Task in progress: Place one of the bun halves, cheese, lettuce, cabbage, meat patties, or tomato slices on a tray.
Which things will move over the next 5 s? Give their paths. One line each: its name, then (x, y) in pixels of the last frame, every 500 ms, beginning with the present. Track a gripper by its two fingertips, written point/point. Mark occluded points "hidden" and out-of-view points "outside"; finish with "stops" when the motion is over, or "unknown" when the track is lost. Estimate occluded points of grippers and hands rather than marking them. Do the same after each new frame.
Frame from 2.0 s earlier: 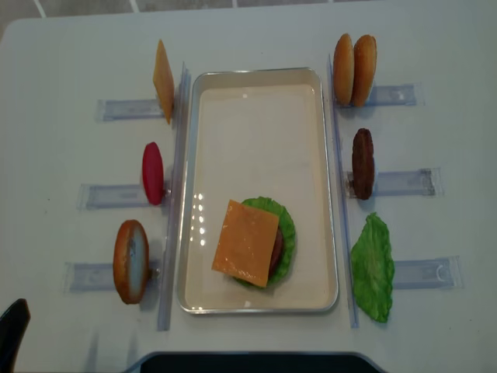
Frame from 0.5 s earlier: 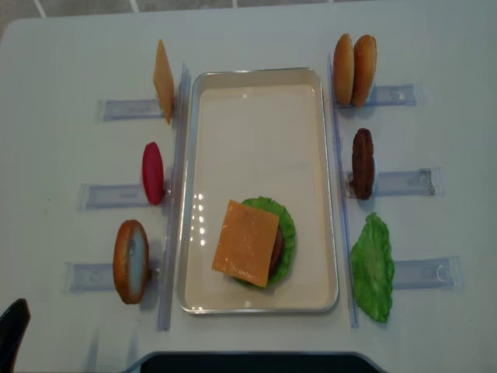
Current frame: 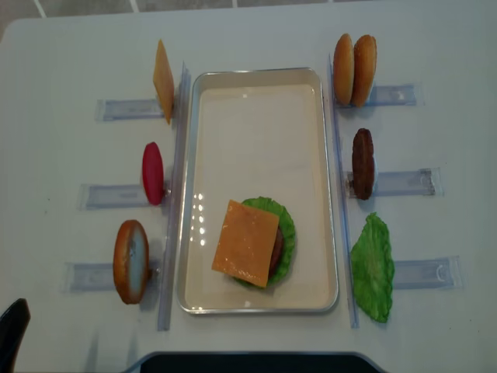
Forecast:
right gripper: outside outside outside outside (439, 56)/(478, 61) (412, 29)/(449, 34) (351, 30)/(387, 35) (326, 49)/(360, 51) (326, 60)/(360, 60) (329, 64)/(358, 63) (333, 68)/(355, 66)

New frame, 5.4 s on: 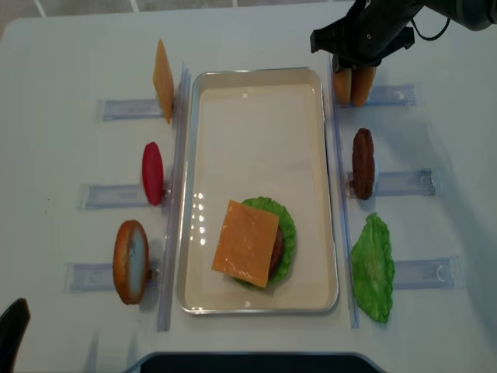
sesame top bun half: (342, 68) (336, 54) (325, 88) (299, 169) (259, 210) (247, 232) (236, 240) (237, 239) (238, 242) (243, 241) (250, 239)
right gripper: (335, 72)/(353, 69) (330, 51)/(349, 51) (320, 84)/(340, 85) (297, 170)/(315, 173) (262, 214)/(277, 219) (251, 234)/(266, 238) (240, 240)/(256, 243) (240, 237)/(256, 241) (243, 240)/(258, 243) (253, 232)/(270, 236) (266, 221)/(286, 225)

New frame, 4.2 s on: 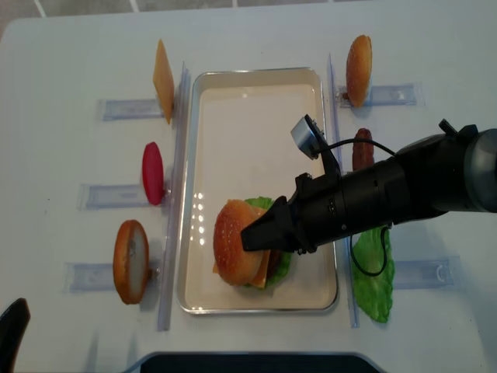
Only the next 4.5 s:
sesame top bun half: (238, 242) (246, 240) (250, 239) stops
right gripper: (243, 240)/(258, 244) (257, 228)/(275, 232) (266, 221)/(286, 225) outside outside outside outside outside outside outside

